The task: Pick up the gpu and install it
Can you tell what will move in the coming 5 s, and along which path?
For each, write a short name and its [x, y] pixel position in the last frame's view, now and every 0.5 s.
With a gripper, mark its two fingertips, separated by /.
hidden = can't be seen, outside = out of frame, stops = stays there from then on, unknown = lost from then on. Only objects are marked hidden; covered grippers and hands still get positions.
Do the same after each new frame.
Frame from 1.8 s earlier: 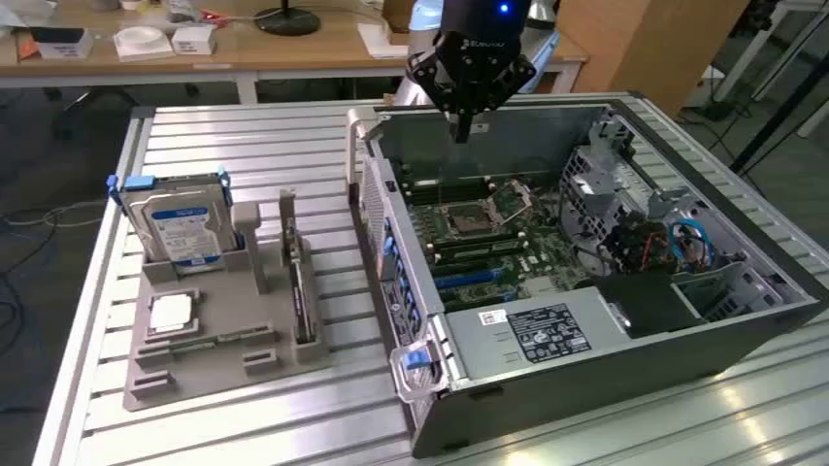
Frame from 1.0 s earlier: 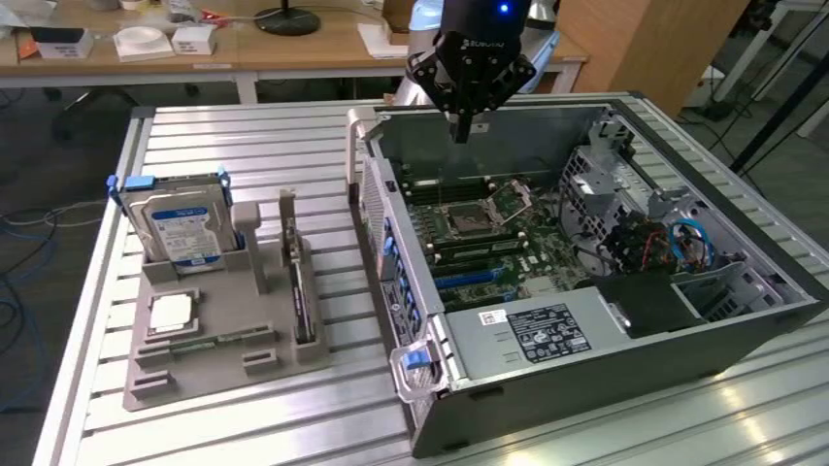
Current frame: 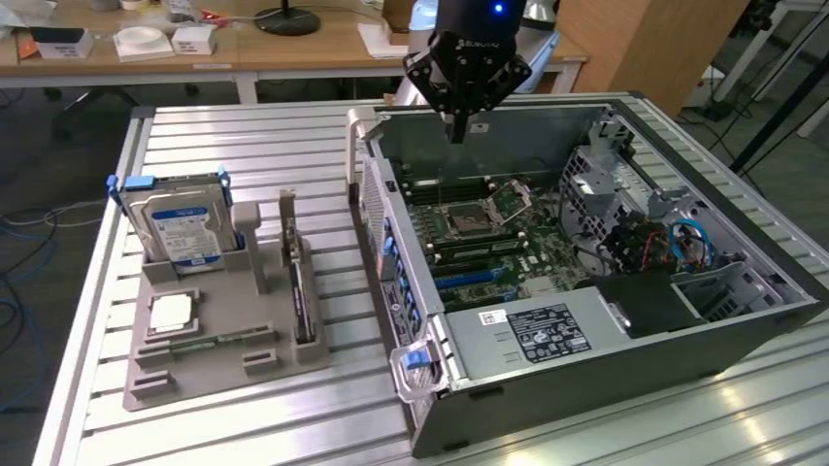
gripper: [452, 141]/[452, 141] [447, 141]/[446, 141] [441, 142]/[441, 142] [437, 142]/[436, 142] [433, 143]/[432, 143] [429, 143]/[428, 143] [425, 144]/[425, 144] [421, 144]/[421, 144] [417, 144]/[417, 144] [413, 145]/[413, 145] [409, 145]/[408, 145]

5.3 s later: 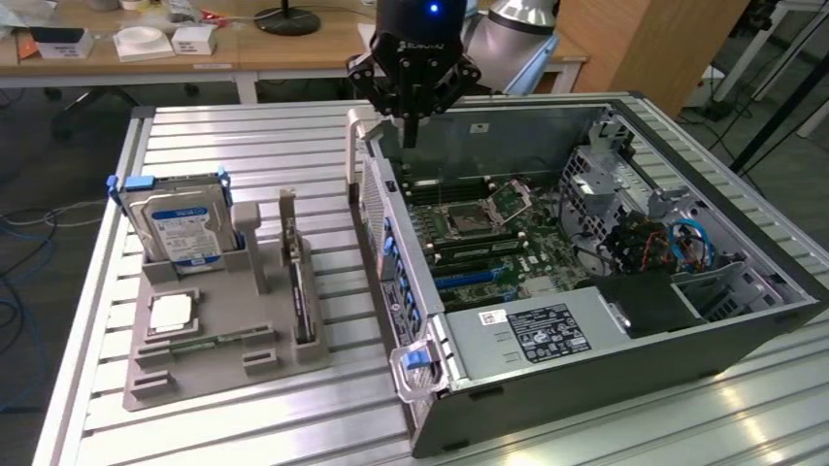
gripper: [406, 145]/[405, 145] [400, 146]/[400, 146] [395, 147]/[394, 147] [390, 147]/[389, 147] [383, 148]/[383, 148] [376, 148]/[375, 148] [368, 149]/[367, 149] [359, 150]/[358, 150] [349, 151]/[348, 151] [339, 152]/[339, 152] [331, 152]/[330, 152]

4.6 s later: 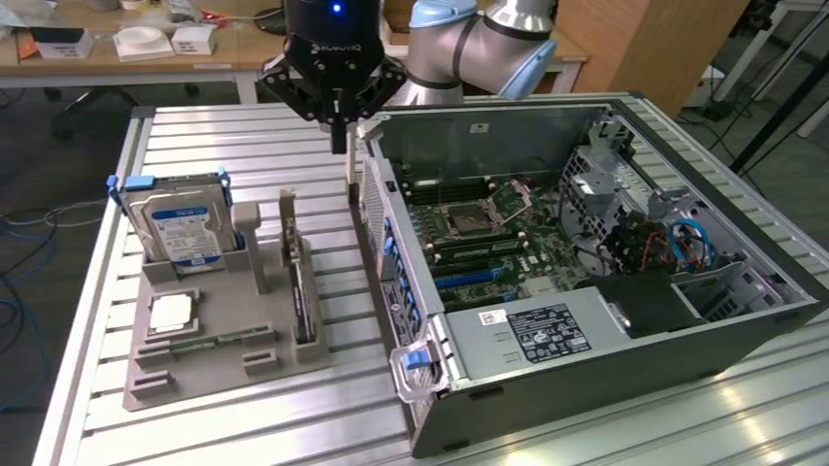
gripper: [337, 152]/[337, 152] [329, 153]/[329, 153] [322, 153]/[321, 153] [314, 154]/[314, 154] [306, 155]/[306, 155] [298, 155]/[298, 155] [291, 156]/[290, 156] [284, 157]/[283, 157] stops

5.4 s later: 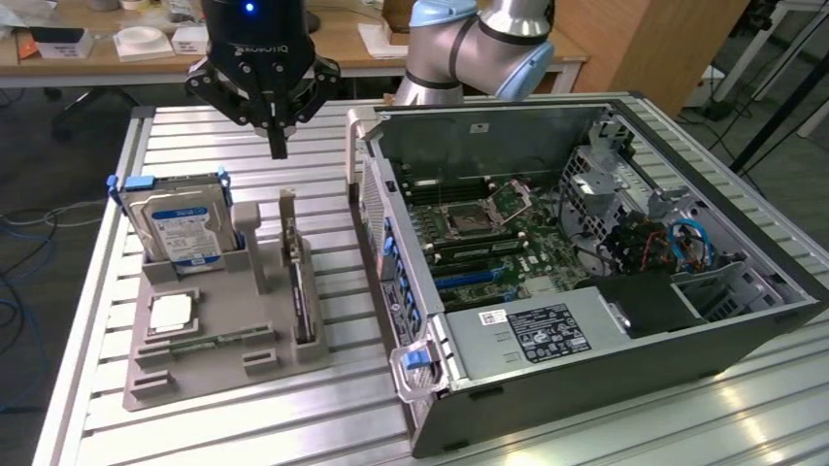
gripper: [281, 157]/[279, 157] [289, 157]/[271, 158] [299, 155]/[261, 157] [302, 154]/[257, 157] [302, 160]/[258, 162] [303, 166]/[259, 169] [303, 173]/[260, 175] [303, 180]/[260, 182] [303, 186]/[261, 189] [303, 193]/[262, 195] [304, 199]/[263, 201]

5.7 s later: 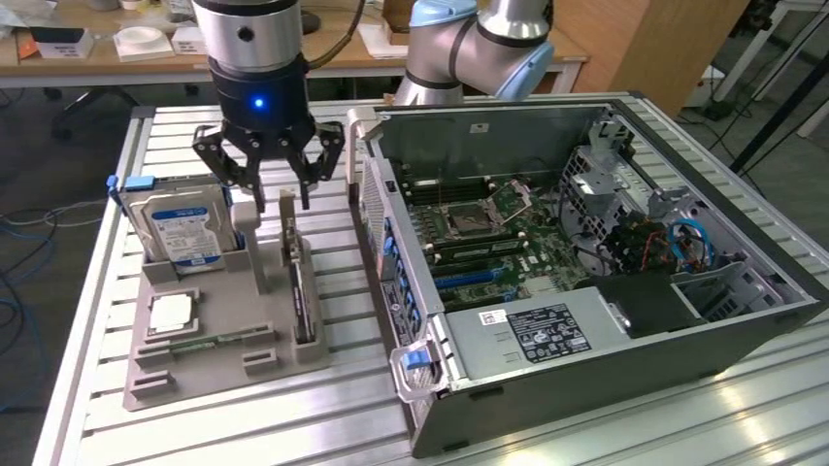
gripper: [304, 207]/[264, 209] [305, 213]/[265, 215] [305, 218]/[266, 221] [305, 224]/[267, 226] [306, 232]/[267, 235] [308, 240]/[268, 243] [310, 251]/[270, 253] [311, 258]/[271, 260] [312, 263]/[272, 266] [312, 271]/[274, 274] [314, 283]/[275, 286]

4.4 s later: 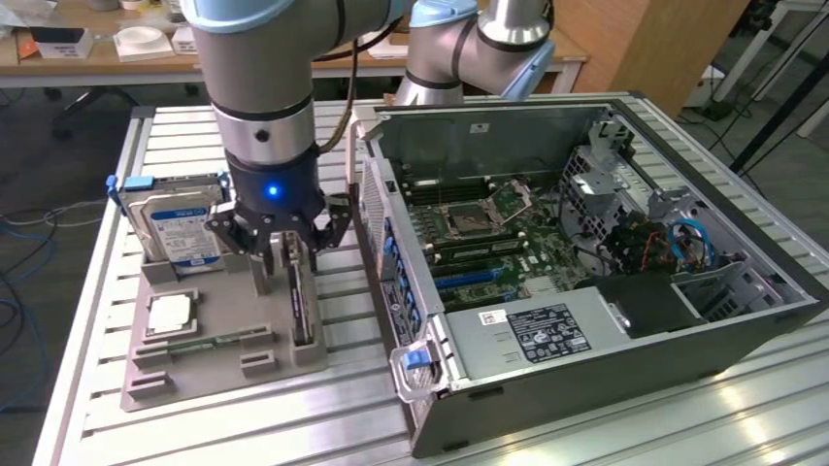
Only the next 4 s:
gripper: [312, 269]/[274, 272] [314, 281]/[275, 284] [314, 286]/[276, 289] [315, 288]/[277, 291] [315, 289]/[277, 292] [314, 289]/[277, 292] [308, 291]/[283, 292] stops

